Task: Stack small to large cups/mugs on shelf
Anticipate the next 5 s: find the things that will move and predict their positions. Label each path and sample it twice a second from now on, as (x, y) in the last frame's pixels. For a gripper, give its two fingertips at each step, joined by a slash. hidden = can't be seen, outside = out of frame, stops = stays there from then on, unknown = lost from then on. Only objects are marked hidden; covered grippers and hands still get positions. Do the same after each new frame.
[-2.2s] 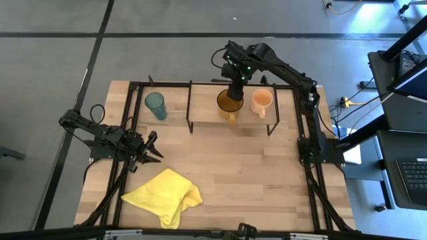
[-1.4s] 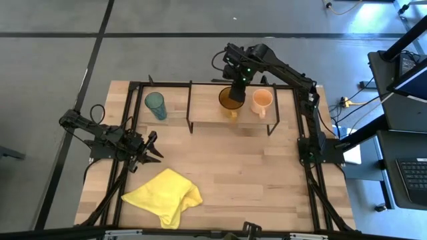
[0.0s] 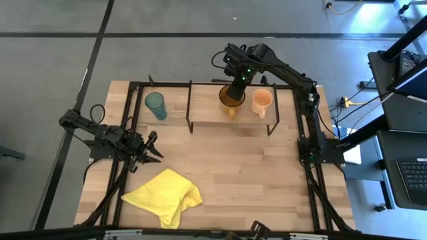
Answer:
robot's right gripper: (237, 89)/(238, 88) (237, 89)/(238, 87) (236, 90)/(238, 88) (235, 92)/(238, 87) (229, 89)/(232, 84) (212, 127)/(213, 121) (193, 170)/(194, 163) (190, 177)/(185, 171) (207, 159)/(204, 155) (213, 151)/(211, 149) (213, 157)/(211, 154)

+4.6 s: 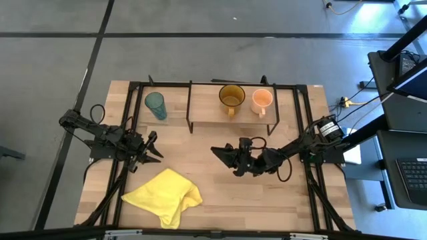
robot's left gripper: (163, 158)/(161, 162) (162, 158)/(160, 161) (155, 136)/(152, 138) (128, 114)/(125, 116) (127, 97)/(128, 100) (152, 138)/(151, 141) (164, 94)/(165, 97) (148, 82)/(149, 83) (149, 89)/(150, 91) (152, 88)/(154, 93) (153, 92)/(156, 97)
robot's right gripper: (213, 151)/(211, 148) (213, 157)/(211, 155) (213, 156)/(211, 154) (213, 158)/(211, 156) (213, 158)/(211, 155) (213, 158)/(211, 155) (213, 160)/(211, 158) (214, 163)/(211, 160) stops

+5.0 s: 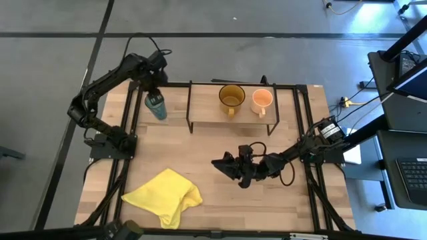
teal plastic tumbler: (156, 105) (155, 105) (153, 105) (153, 105) (153, 105) (154, 105) (157, 110) (159, 114) (158, 115) (157, 118) (157, 120)
robot's left gripper: (153, 92)/(156, 97) (151, 99)/(153, 103) (152, 100)/(154, 105) (151, 88)/(154, 93) (142, 90)/(146, 94) (144, 89)/(148, 94) (145, 95)/(149, 100) (144, 96)/(148, 100) (151, 101)/(154, 105) (150, 97)/(155, 98) (130, 106)/(136, 107)

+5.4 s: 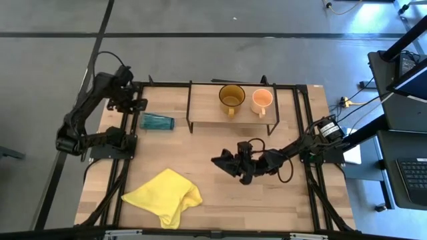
teal plastic tumbler: (156, 122) (156, 123) (159, 129) (160, 132) (162, 134) (163, 140) (162, 151) (160, 155) stops
robot's left gripper: (133, 114)/(139, 114) (141, 117)/(146, 117) (144, 121)/(149, 121) (151, 112)/(155, 112) (162, 109)/(166, 110) (160, 122)/(164, 123) (154, 135)/(158, 137) (150, 137)/(155, 139) (150, 139)/(154, 142) stops
robot's right gripper: (215, 164)/(212, 161) (214, 163)/(210, 160) (213, 160)/(210, 157) (206, 163)/(204, 161) (197, 164)/(195, 161) (193, 164)/(192, 161) (189, 160)/(190, 159) (190, 170)/(192, 169) (171, 178)/(175, 178) (165, 171)/(168, 171) (168, 165)/(171, 166)

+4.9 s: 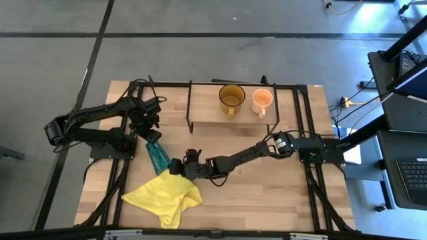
teal plastic tumbler: (159, 157) (160, 156) (161, 155) (164, 153) (167, 150) (169, 147) (169, 148) (170, 150) (182, 150) (193, 151) (206, 155)
robot's left gripper: (150, 141)/(154, 143) (150, 141)/(154, 144) (150, 141)/(154, 144) (151, 141)/(154, 144) (152, 141)/(155, 143) (152, 141)/(155, 143) (151, 140)/(155, 143) (150, 134)/(154, 138) (156, 135)/(160, 138) stops
robot's right gripper: (168, 166)/(171, 167) (167, 163)/(170, 164) (165, 164)/(168, 165) (167, 159)/(170, 160) (167, 156)/(170, 157) (169, 150)/(172, 151) (170, 151)/(171, 152) (170, 161)/(171, 161) (185, 156)/(186, 156) (197, 163)/(197, 163) (223, 168)/(223, 167)

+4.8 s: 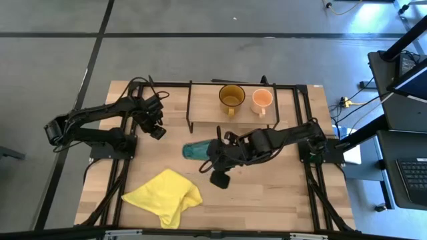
teal plastic tumbler: (199, 151) (217, 161) (226, 166) (223, 169) (229, 185) (237, 182) (242, 189) stops
robot's left gripper: (157, 135)/(160, 137) (160, 138)/(164, 140) (182, 140)/(185, 142) (195, 152)/(198, 153) (204, 157)/(206, 157) (217, 163)/(219, 164) (228, 175)/(231, 177) (229, 175)/(231, 178) (229, 174)/(231, 177) (229, 172)/(231, 175) (222, 177)/(224, 182)
robot's right gripper: (212, 162)/(212, 161) (232, 169)/(232, 168) (236, 174)/(236, 174) (237, 177)/(236, 176) (242, 190)/(241, 188) (247, 189)/(246, 188) (253, 195)/(252, 194) (253, 193)/(251, 191) (255, 195)/(250, 190) (257, 198)/(257, 188) (252, 184)/(256, 177)

